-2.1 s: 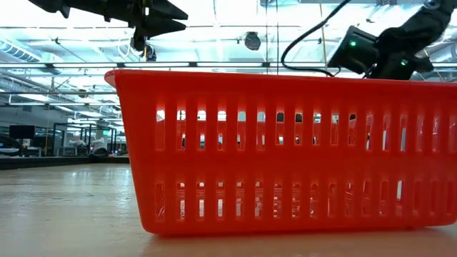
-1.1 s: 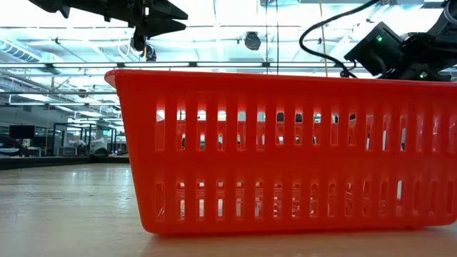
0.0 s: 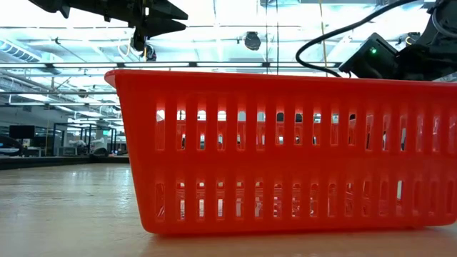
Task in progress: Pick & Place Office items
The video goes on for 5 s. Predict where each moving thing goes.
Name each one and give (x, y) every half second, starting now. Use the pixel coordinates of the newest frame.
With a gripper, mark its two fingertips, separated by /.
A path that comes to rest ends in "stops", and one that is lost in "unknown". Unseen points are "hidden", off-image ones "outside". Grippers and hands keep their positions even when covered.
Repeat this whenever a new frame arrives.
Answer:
small flat white box: hidden hidden (274, 62) (270, 57) (268, 55) (268, 57) (269, 60) hidden hidden hidden hidden
robot's left gripper: (186, 26)/(188, 17) (188, 29)/(190, 20) (205, 44)/(208, 36) (220, 53)/(224, 42) (253, 66)/(261, 34) (262, 65)/(269, 38) (265, 57)/(268, 46) (257, 41)/(258, 34) (236, 55)/(238, 51) (227, 102)/(229, 100) (229, 118)/(233, 117)
robot's right gripper: (318, 168)/(319, 166) (303, 138)/(304, 137) (286, 71)/(286, 76) (277, 55)/(276, 59) (278, 63)/(277, 63) (279, 67)/(278, 67) (279, 67)/(278, 67) (279, 64)/(279, 67) (305, 50)/(299, 58) (312, 62)/(310, 69) (313, 58)/(310, 64)

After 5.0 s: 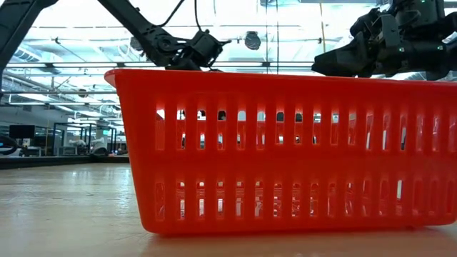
robot's left gripper: (229, 118)/(233, 117) (224, 123)/(229, 121) (224, 122)/(231, 119) (221, 82)/(233, 70) (180, 20)/outside (143, 19)/outside (116, 21)/(100, 2) (112, 37)/(97, 19) (115, 52)/(100, 37) (115, 56)/(100, 43) (115, 56)/(100, 43)
robot's right gripper: (313, 58)/(310, 64) (313, 58)/(310, 64) (313, 59)/(311, 65) (313, 60)/(311, 66) (314, 60)/(311, 67) (314, 62)/(311, 68) (314, 61)/(311, 68) (314, 62)/(311, 69) (312, 67)/(308, 74) (278, 100)/(278, 104) (253, 144)/(260, 144)

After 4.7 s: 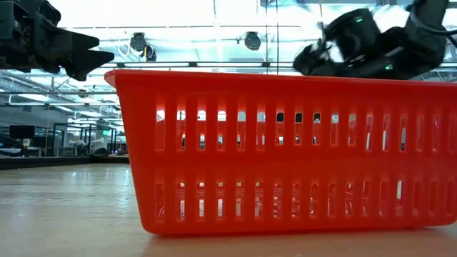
black rectangular box: hidden hidden hidden hidden hidden (274, 60) (310, 29) (317, 79) (340, 114) (346, 182) (346, 198)
robot's right gripper: (263, 121)/(265, 124) (249, 151)/(256, 151) (252, 156)/(258, 156) (253, 156)/(257, 156) (254, 105)/(255, 110) (275, 44)/(264, 61) outside/(302, 17) (317, 44)/(296, 70) (342, 66)/(311, 96) (348, 57)/(309, 98) (267, 32)/(263, 57)

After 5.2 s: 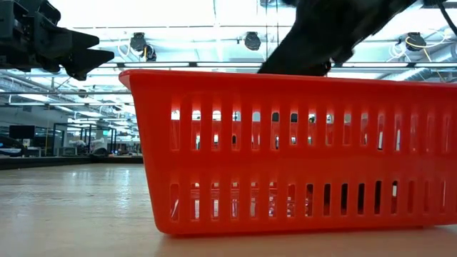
purple and clear package: hidden hidden hidden hidden hidden (281, 69) (292, 64) (310, 56) (327, 48) hidden hidden
robot's right gripper: (256, 77)/(260, 87) (250, 132)/(261, 136) (250, 160)/(260, 162) (257, 165)/(263, 165) (257, 139)/(260, 141) (262, 82)/(260, 93) (258, 36)/(250, 50) (277, 83)/(278, 86) (313, 65)/(310, 73) outside outside

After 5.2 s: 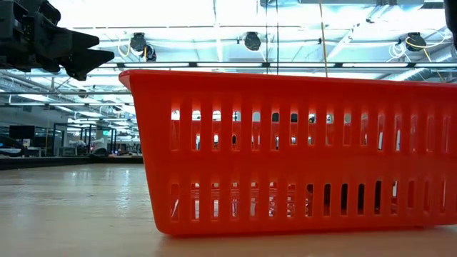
red plastic basket: (300, 153) (300, 153) (300, 153) (300, 153) (298, 141) (299, 144) (298, 151) stops
black rectangular box: (346, 198) (346, 198) (346, 198) (346, 198) (337, 184) (331, 186) (330, 194) (330, 196) (329, 197) (340, 199) (343, 200)
purple and clear package: hidden hidden hidden (278, 39) (271, 81) (267, 120) (279, 172) (284, 196) (281, 197) (286, 199) (287, 200)
robot's right gripper: outside outside outside outside (244, 108)/(238, 125) (245, 100)/(238, 121) (257, 25)/(235, 72) (263, 83)/(264, 89) (297, 119)/(290, 126) (301, 114)/(292, 124) (247, 89)/(248, 96)

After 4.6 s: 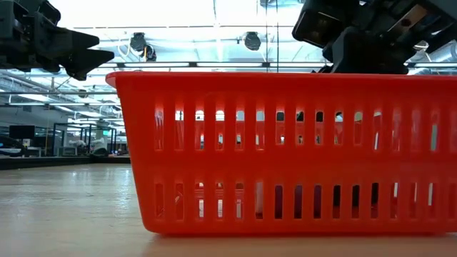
robot's right gripper: (300, 114)/(291, 124) (240, 91)/(242, 98) (210, 126)/(220, 131) (220, 137)/(224, 147) (212, 99)/(218, 116) (226, 133)/(235, 136) (225, 154)/(236, 153) (224, 157)/(233, 156) (224, 160)/(230, 159) (225, 159)/(230, 158) (221, 99)/(223, 105)

